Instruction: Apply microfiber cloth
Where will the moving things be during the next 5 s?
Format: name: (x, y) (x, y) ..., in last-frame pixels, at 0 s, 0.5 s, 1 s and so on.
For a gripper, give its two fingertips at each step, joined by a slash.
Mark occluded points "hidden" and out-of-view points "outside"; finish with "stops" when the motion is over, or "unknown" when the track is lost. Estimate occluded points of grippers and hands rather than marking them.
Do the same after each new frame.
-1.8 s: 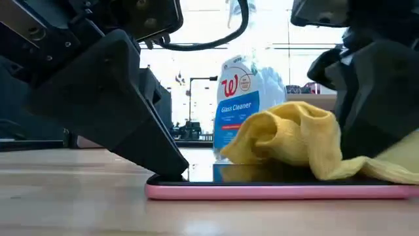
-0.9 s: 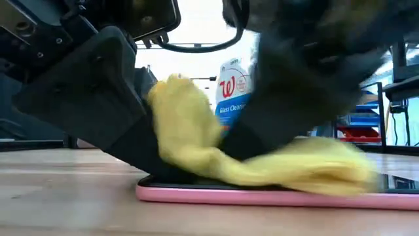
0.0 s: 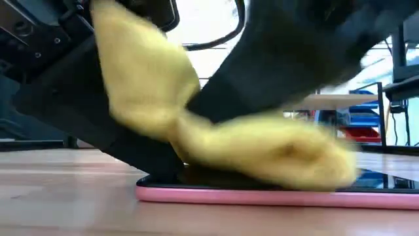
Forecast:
yellow microfiber cloth: (213, 121) (226, 151) (300, 145) (358, 136) (347, 138) (329, 152) (380, 149) (232, 154) (262, 167) (380, 144) (326, 133)
left gripper: (174, 176)/(180, 168) (165, 180)/(172, 170) (172, 179)/(178, 170) (174, 179)/(180, 169) (170, 179)/(177, 169) stops
right gripper: (193, 118)/(191, 110) (187, 165)/(183, 155) (315, 166)/(308, 157) (403, 148)/(396, 141) (365, 136)/(359, 131) (325, 159)/(320, 153) (394, 157)/(393, 151) (195, 163)/(191, 154) (217, 175)/(213, 165) (418, 170)/(418, 161) (335, 129)/(330, 123)

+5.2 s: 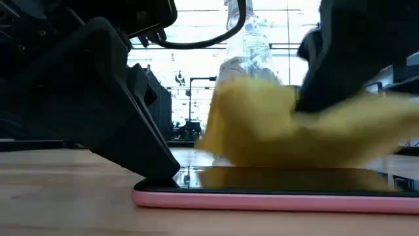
pink smartphone: (280, 191) (279, 192) (279, 192) (277, 192) (279, 191) (283, 189) (264, 189) (261, 189) (261, 189) (263, 190) (279, 186)
yellow microfiber cloth: (304, 128) (377, 142) (314, 108) (236, 129) (286, 154) (386, 144) hidden hidden hidden hidden hidden
left gripper: (169, 180)/(176, 170) (167, 180)/(175, 170) (167, 180)/(175, 170) (163, 182)/(170, 172) (165, 182)/(173, 172) (173, 181)/(181, 170) (124, 101)/(161, 102) (112, 113)/(152, 109) (109, 147)/(146, 134) (110, 187)/(152, 163) (134, 188)/(174, 164)
right gripper: (301, 113)/(295, 108) (385, 142)/(383, 136) (302, 90)/(300, 84) (199, 124)/(194, 116) (271, 172)/(268, 163) (418, 167)/(418, 159) outside outside (375, 76)/(390, 152) (349, 103)/(379, 165) (331, 119)/(369, 176)

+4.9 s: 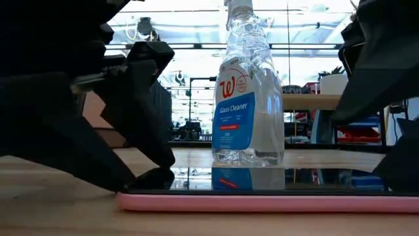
pink smartphone: (275, 191) (295, 165) (302, 121) (296, 76) (268, 32) (247, 14) (236, 19) (230, 6) (226, 1) stops
glass cleaner spray bottle: (248, 87) (248, 87) (248, 87) (248, 87) (248, 87) (248, 87) (248, 87) (249, 87) (253, 86) (256, 86) (259, 86)
left gripper: (130, 187)/(170, 164) (152, 188)/(187, 163) (179, 86)/(189, 75) (195, 24)/(190, 23) outside outside outside outside outside outside outside
right gripper: (334, 121)/(375, 174) (321, 115)/(348, 182) (340, 100)/(362, 138) (343, 75)/(359, 94) (321, 34)/(330, 49) (299, 15)/(305, 26) (279, 16)/(286, 25) (258, 6)/(266, 11) (236, 8)/(248, 3) (239, 7)/(249, 2) (241, 7)/(249, 2)

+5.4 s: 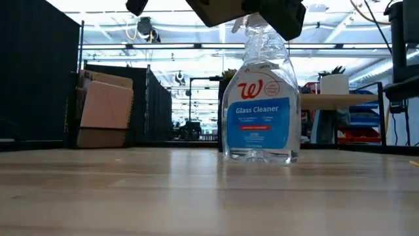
pink smartphone: (221, 1) hidden hidden hidden (181, 75) (191, 94) (179, 56) (170, 35) (168, 45) (171, 49) (175, 51)
glass cleaner spray bottle: (261, 85) (261, 85) (261, 85) (261, 85) (260, 85) (253, 86) (248, 86) stops
left gripper: (193, 0)/(183, 0) outside outside outside (188, 50)/(183, 43) (197, 69)/(193, 62) (184, 34)/(180, 28) (173, 16)/(169, 10) (172, 28)/(168, 22) (175, 32)/(172, 26) (179, 33)/(175, 27)
right gripper: (244, 7)/(250, 1) (237, 2)/(243, 0) outside outside (325, 97)/(316, 94) (294, 108)/(295, 104) (291, 61)/(293, 47) (283, 28)/(289, 27) (274, 23)/(285, 43) (279, 24)/(285, 50) (280, 10)/(277, 38)

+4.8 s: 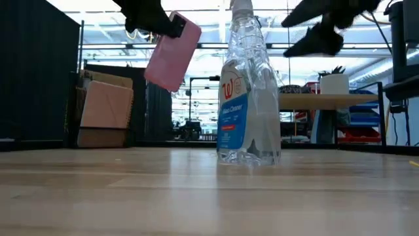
pink smartphone: (173, 52) (179, 52) (189, 57) (197, 56) (206, 56) (215, 30) (215, 26) (214, 25) (211, 22) (191, 42) (177, 60)
glass cleaner spray bottle: (248, 86) (248, 86) (248, 86) (247, 86) (246, 86) (246, 86) (245, 86) (249, 84) (261, 81) (258, 84) (255, 86)
left gripper: (177, 34)/(174, 28) (184, 34)/(180, 29) (192, 39)/(189, 34) (201, 38)/(197, 33) (209, 38)/(205, 32) (213, 16)/(209, 11) (213, 12)/(209, 8) (212, 11)/(208, 7) (209, 9)/(206, 5) (195, 25)/(191, 20) (186, 36)/(181, 33)
right gripper: (282, 25)/(284, 55) (274, 0)/(267, 26) (260, 0)/(252, 24) (245, 1)/(238, 25) (231, 2)/(224, 26) (227, 3)/(222, 25) (225, 7)/(222, 27) (228, 13)/(227, 33) (242, 15)/(238, 35) (297, 40)/(290, 32) (342, 60)/(331, 29)

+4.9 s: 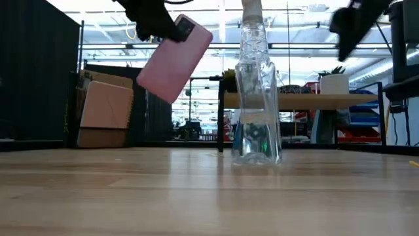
pink smartphone: (175, 59) (187, 63) (200, 67) (218, 141) (215, 151) (237, 187) (238, 187) (237, 185) (220, 184) (206, 183) (196, 182)
yellow microfiber cloth: (416, 164) (416, 164) (416, 164) (416, 164) (414, 168) (414, 168) (377, 146) (264, 126) (273, 115) (291, 108) (322, 106)
left gripper: (183, 38)/(179, 33) (196, 30)/(189, 32) (208, 22)/(198, 31) (217, 101)/(200, 110) (200, 125)/(187, 146) (158, 167)/(151, 161) (196, 135)/(189, 139) (218, 155)/(210, 159) (219, 155)/(211, 158) (218, 155)/(211, 157) (214, 153)/(207, 155)
right gripper: (342, 60)/(331, 29) outside outside outside outside outside outside (251, 119)/(245, 112) (263, 107)/(256, 100) (270, 100)/(263, 93) outside

